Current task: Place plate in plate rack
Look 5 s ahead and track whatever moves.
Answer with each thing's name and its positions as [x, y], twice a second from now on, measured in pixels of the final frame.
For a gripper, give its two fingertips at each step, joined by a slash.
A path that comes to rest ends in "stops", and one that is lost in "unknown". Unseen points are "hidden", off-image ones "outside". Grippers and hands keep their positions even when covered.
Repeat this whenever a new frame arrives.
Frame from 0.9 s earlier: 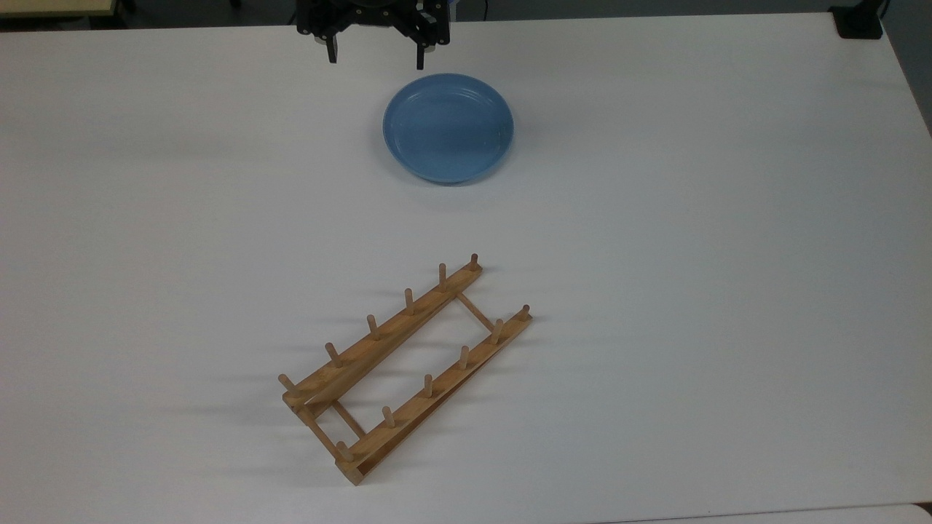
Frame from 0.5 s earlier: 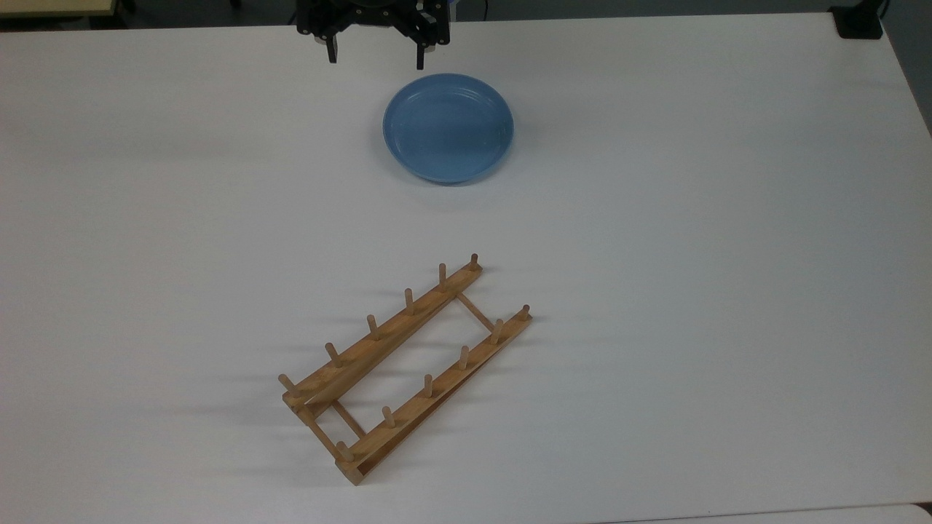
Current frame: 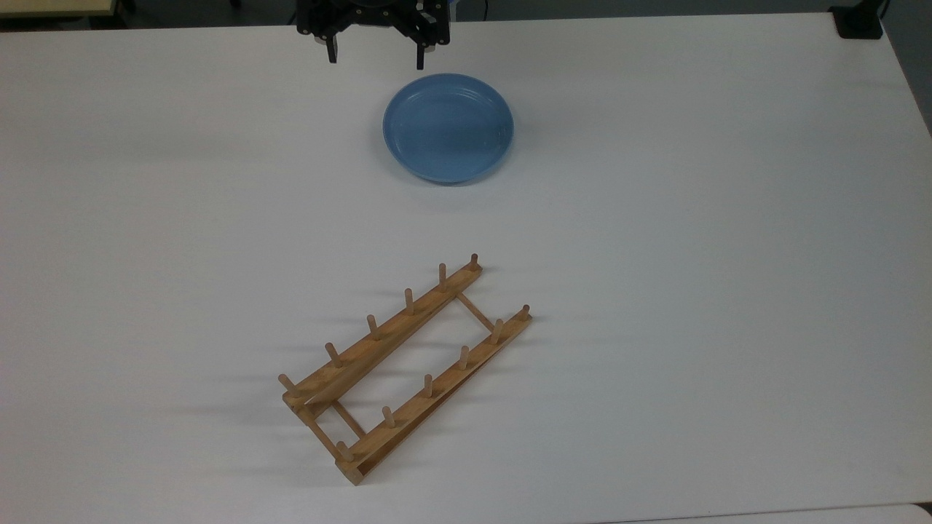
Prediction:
blue plate: [449, 130] [449, 130] [449, 130] [449, 130] [451, 134] [463, 138] [474, 166] [439, 250] [408, 304] [413, 327] [411, 330]
gripper: [337, 58]/[416, 64] [351, 95]/[421, 79] [360, 149]/[407, 125] [383, 162]/[401, 152] [394, 160]/[397, 158] [395, 150]/[398, 148] [396, 153]/[400, 153] [352, 202]/[357, 203] [313, 248]/[317, 250] [347, 264]/[351, 266] [338, 263]/[369, 279]

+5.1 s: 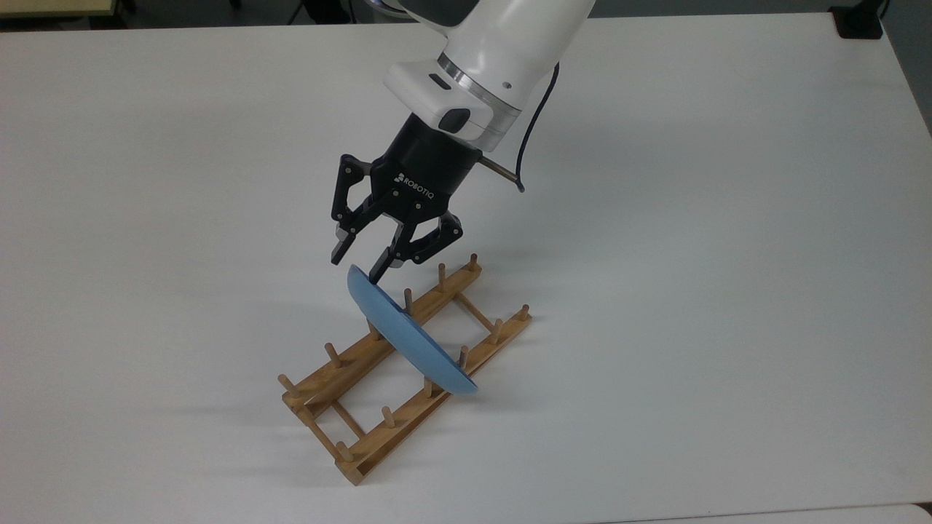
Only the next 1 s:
gripper: [337, 262]/[372, 280] [338, 240]/[413, 281] [390, 210]/[468, 241]

